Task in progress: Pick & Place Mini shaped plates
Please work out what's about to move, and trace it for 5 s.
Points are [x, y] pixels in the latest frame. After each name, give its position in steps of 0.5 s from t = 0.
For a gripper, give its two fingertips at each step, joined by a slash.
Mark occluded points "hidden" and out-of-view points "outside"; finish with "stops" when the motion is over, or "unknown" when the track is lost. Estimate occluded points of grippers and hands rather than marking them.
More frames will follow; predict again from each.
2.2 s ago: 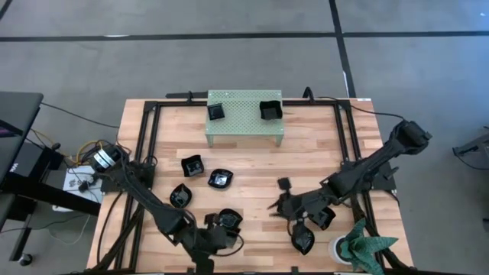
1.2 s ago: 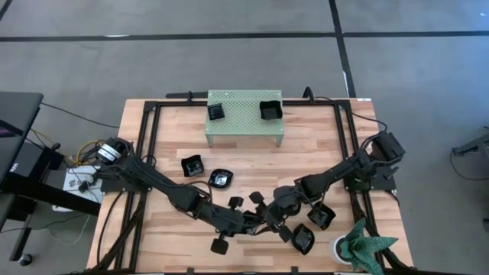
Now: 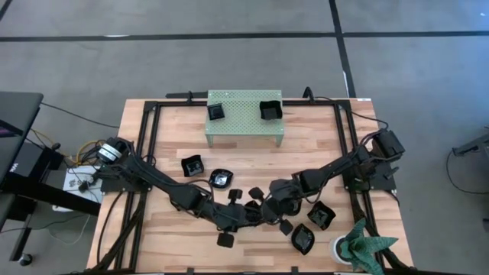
black square wavy plate: [253, 212] [260, 193] [271, 137] [270, 110] stops
robot's right gripper: [253, 226]/[253, 225] [262, 208]/[262, 208] [264, 139]/[264, 139] [264, 116]/[264, 115] [267, 113]/[267, 113] [268, 114]/[268, 112] [266, 123]/[266, 118] [295, 164]/[295, 160] [319, 202]/[321, 198] [316, 222]/[318, 218] [316, 224]/[318, 220]

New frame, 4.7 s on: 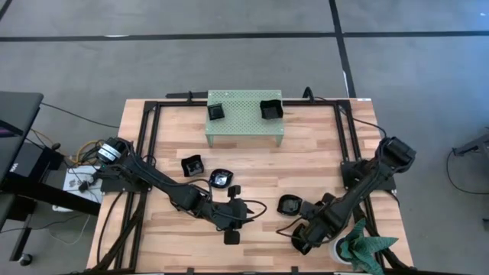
black square wavy plate: [322, 215] [322, 214] [322, 211] [324, 208] [325, 203] [306, 172] [281, 127] [272, 108] stops
robot's right gripper: [316, 223]/[318, 219] [314, 227]/[316, 223] [315, 226]/[317, 222] [315, 223]/[317, 219] [316, 222]/[316, 222] [303, 186]/[303, 186] [283, 132]/[283, 132] [274, 110]/[274, 110] [273, 110]/[273, 110] [274, 109]/[274, 106] [278, 126]/[278, 122]

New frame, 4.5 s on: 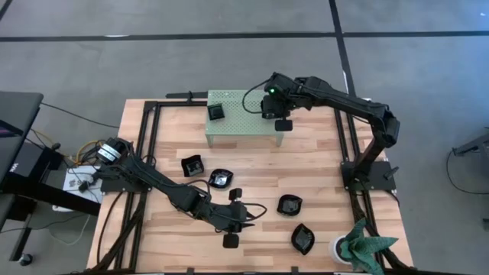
robot's right gripper: [274, 109]/[274, 106] [278, 126]/[278, 122] [298, 186]/[298, 181] [302, 223]/[301, 218] [297, 222]/[295, 218] [294, 219]/[292, 215] [293, 217]/[292, 213] [293, 218]/[292, 214] [294, 217]/[292, 213] [292, 214]/[292, 211] [291, 212]/[291, 212]

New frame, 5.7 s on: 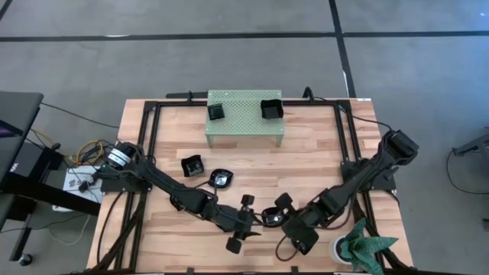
black leaf-shaped plate: [273, 217] [269, 220] [267, 221] [262, 203] [256, 186] [250, 154] [241, 112] [245, 110] [247, 108] stops
robot's left gripper: [264, 224]/[261, 233] [261, 224]/[258, 233] [261, 224]/[259, 231] [260, 226]/[258, 234] [252, 210]/[251, 219] [243, 208]/[243, 218] [241, 207]/[240, 217] [241, 207]/[240, 217] [241, 207]/[240, 217] [240, 213]/[239, 223] [230, 212]/[230, 220]
robot's right gripper: [282, 225]/[282, 225] [278, 227]/[278, 227] [276, 229]/[276, 229] [275, 229]/[275, 229] [268, 214]/[268, 214] [245, 153]/[245, 153] [245, 124]/[245, 124] [248, 120]/[248, 120] [248, 120]/[248, 116] [254, 155]/[253, 151] [293, 195]/[293, 191]

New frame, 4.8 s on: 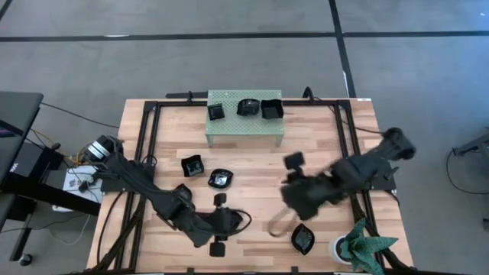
black leaf-shaped plate: [221, 179] [221, 179] [222, 176] [224, 174] [236, 157] [251, 123] [249, 106] stops
robot's left gripper: [242, 221]/[242, 230] [220, 191]/[221, 197] [211, 184]/[212, 190] [214, 186]/[214, 188] [233, 172]/[233, 172] [243, 126]/[243, 126] [243, 114]/[243, 114] [241, 111]/[241, 112] [242, 109]/[243, 114] [250, 130]/[251, 139] [240, 108]/[243, 114]
robot's right gripper: [283, 186]/[282, 181] [289, 203]/[288, 199] [287, 197]/[287, 194] [287, 197]/[287, 194] [284, 190]/[284, 186] stops

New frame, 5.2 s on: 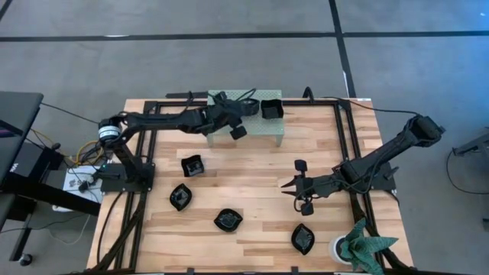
black leaf-shaped plate: [228, 220] [228, 220] [228, 220] [228, 220] [230, 217] [231, 216] [231, 215] [236, 208] [256, 171] [249, 111] [248, 105]
robot's left gripper: [240, 108]/[243, 113] [249, 124]/[251, 129] [244, 211]/[243, 217] [223, 233]/[222, 239] [225, 228]/[225, 234] [224, 220]/[222, 226] [224, 216]/[223, 222] [231, 216]/[231, 217] [252, 182]/[252, 183] [247, 121]/[247, 121] [247, 116]/[247, 116]
robot's right gripper: [281, 191]/[281, 187] [281, 191]/[281, 187] [282, 191]/[281, 187] [281, 191]/[280, 187] [281, 191]/[280, 187] [281, 191]/[281, 187] [282, 192]/[281, 189] [282, 193]/[281, 189] [281, 190]/[281, 186] [279, 183]/[279, 179] [278, 181]/[278, 177]

